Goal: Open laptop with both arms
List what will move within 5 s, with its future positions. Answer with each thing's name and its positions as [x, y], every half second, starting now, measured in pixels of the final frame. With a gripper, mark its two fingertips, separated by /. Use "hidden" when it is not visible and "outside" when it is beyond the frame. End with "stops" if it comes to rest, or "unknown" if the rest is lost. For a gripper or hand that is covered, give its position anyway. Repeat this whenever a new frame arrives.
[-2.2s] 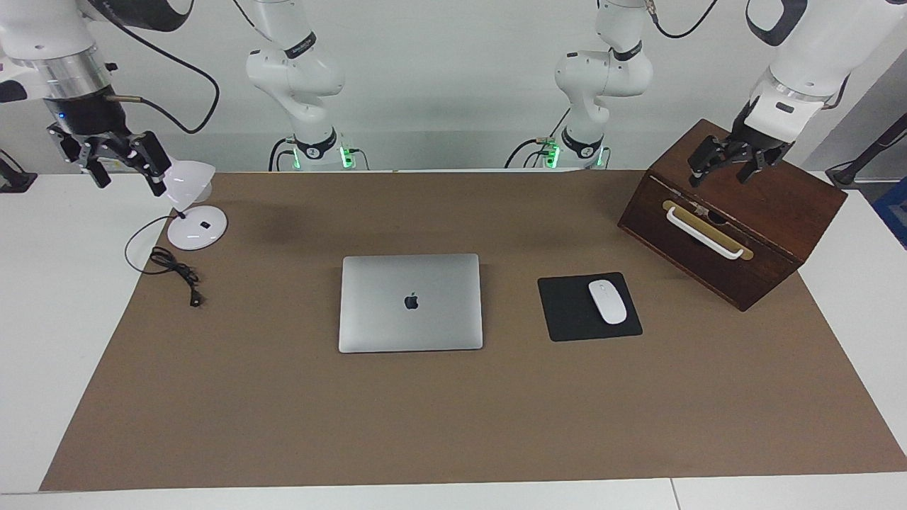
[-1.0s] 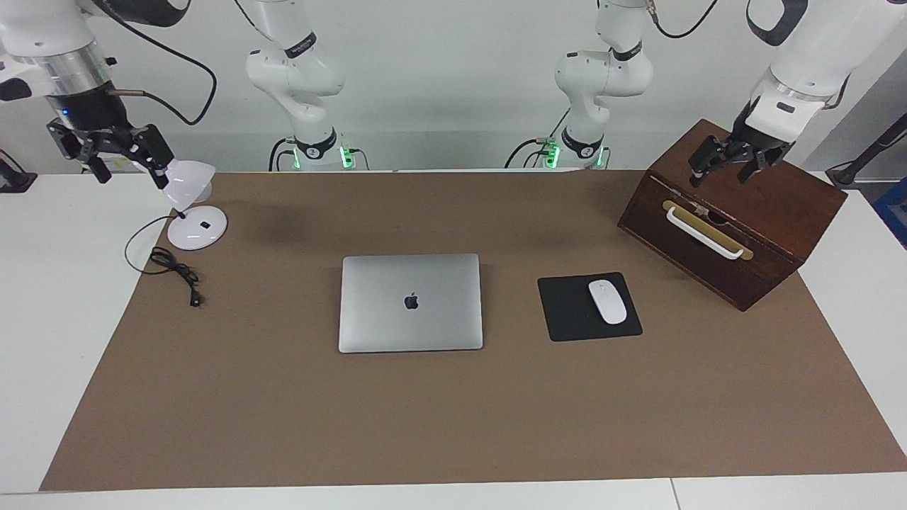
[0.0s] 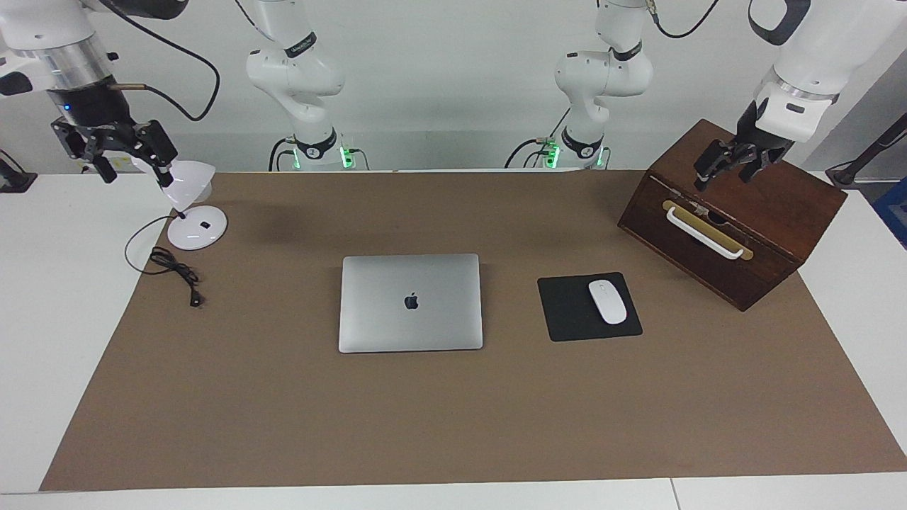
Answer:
robot's left gripper: [702, 187]/[743, 178] [705, 193]/[746, 185] [715, 198]/[725, 195] [720, 218]/[720, 218] [691, 232]/[691, 232] [656, 241]/[656, 241] [608, 252]/[608, 252] [579, 241]/[580, 241] [544, 237]/[545, 238] [507, 240]/[507, 240] [490, 244]/[491, 244]
robot's right gripper: [113, 179]/[166, 183] [118, 182]/[171, 185] [121, 184]/[174, 187] [123, 185]/[175, 188] [148, 186]/[200, 186] [168, 186]/[218, 185] [168, 179]/[218, 178] [180, 191]/[227, 191] [242, 235]/[278, 233] [311, 229]/[334, 227] [369, 211]/[381, 213]

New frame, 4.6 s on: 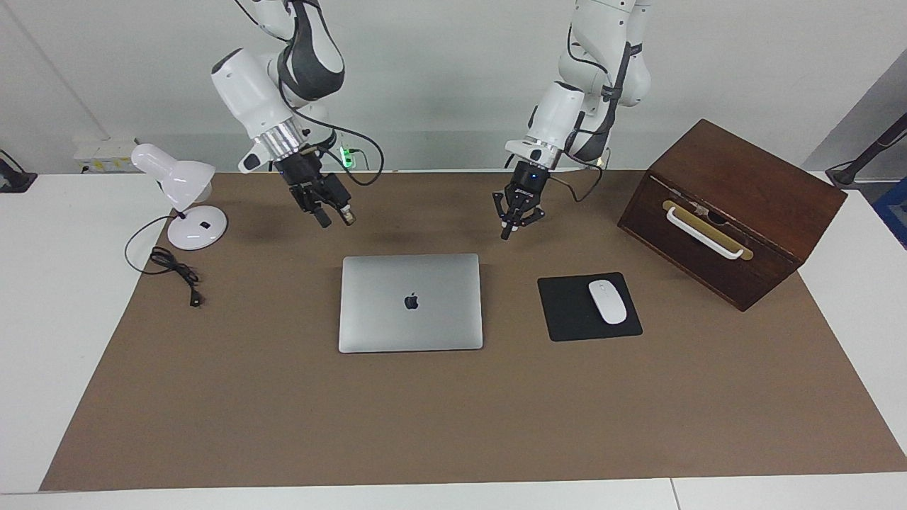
robot's left gripper: [504, 240]/[504, 240] [484, 245]/[484, 245] [468, 259]/[468, 259] [467, 265]/[467, 265] [466, 272]/[467, 272] stops
robot's right gripper: [328, 226]/[350, 224] [373, 209]/[381, 213] [379, 213]/[385, 219] [389, 226]/[395, 232] [383, 217]/[390, 221] [383, 215]/[390, 218] [385, 212]/[392, 214] [382, 212]/[388, 213] [379, 215]/[384, 216] [378, 222]/[382, 223] [378, 233]/[382, 236]

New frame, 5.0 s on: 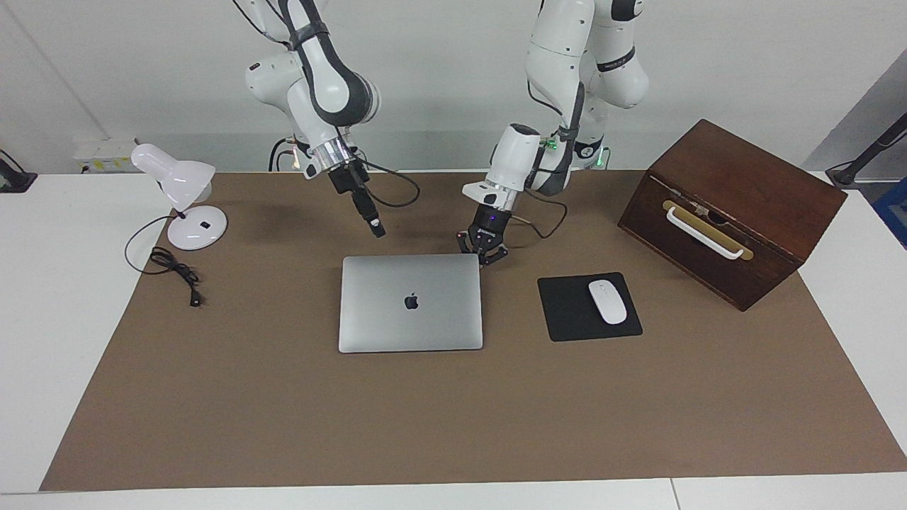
robot's right gripper: [379, 233]/[382, 237] [379, 247]/[383, 253] [376, 255]/[379, 261] [377, 263]/[381, 269] [379, 269]/[383, 273] [379, 278]/[380, 277] [380, 281]/[371, 274] [372, 280]/[355, 268] [362, 280]/[340, 266] [363, 280]/[341, 266] [361, 278]/[335, 259]

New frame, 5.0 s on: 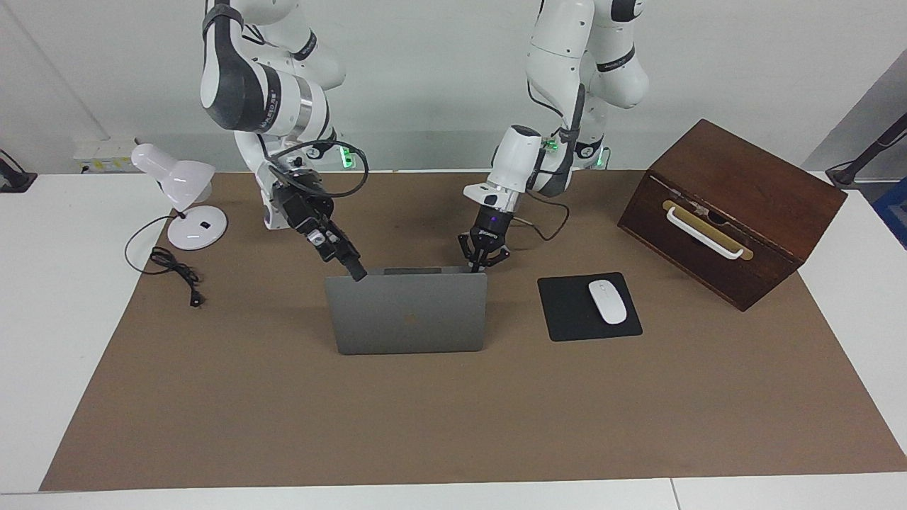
robot's left gripper: [472, 279]/[472, 279] [472, 279]/[472, 279] [477, 284]/[478, 285] [479, 285]/[479, 285] [476, 276]/[476, 276] [480, 273]/[480, 273] [505, 278]/[505, 278] [542, 281]/[542, 281] [594, 276]/[595, 276] [646, 244]/[646, 245] [683, 204]/[711, 211]
robot's right gripper: [360, 277]/[333, 259] [298, 300]/[268, 267] [186, 325]/[194, 278] [138, 293]/[187, 250] [184, 190]/[239, 166] [216, 154]/[261, 153] [219, 162]/[265, 163] [216, 162]/[262, 163] [213, 162]/[259, 163] [206, 162]/[252, 164] [202, 165]/[248, 167]

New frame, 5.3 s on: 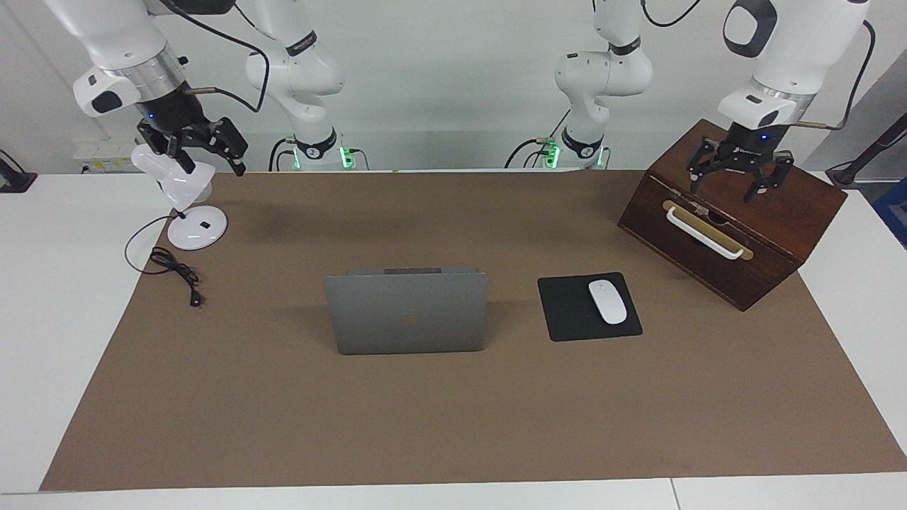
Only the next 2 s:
robot's left gripper: [698, 190]/[747, 199] [729, 176]/[776, 174] [719, 188]/[765, 188] [710, 197]/[754, 194] [713, 198]/[757, 195]

